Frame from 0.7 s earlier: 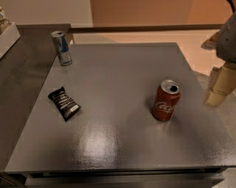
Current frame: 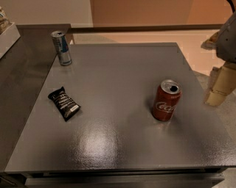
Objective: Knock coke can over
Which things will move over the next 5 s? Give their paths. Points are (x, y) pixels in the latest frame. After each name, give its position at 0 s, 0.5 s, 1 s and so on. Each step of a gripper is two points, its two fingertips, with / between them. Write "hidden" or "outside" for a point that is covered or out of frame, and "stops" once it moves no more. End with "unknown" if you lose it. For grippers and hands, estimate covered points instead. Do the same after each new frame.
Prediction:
red Coca-Cola can: (166, 101) (166, 101) (166, 101) (166, 101) (166, 101) (166, 101) (165, 98) (162, 94) (160, 91) (159, 90) (153, 95)
robot gripper: (202, 46)/(208, 104) (195, 53)/(198, 110) (188, 60)/(187, 117) (180, 66)/(178, 121) (173, 72)/(170, 121) (165, 81)/(163, 115) (160, 83)/(159, 105) (157, 79)/(156, 101) (153, 77)/(154, 99) (152, 76)/(154, 100) (154, 77)/(157, 107)

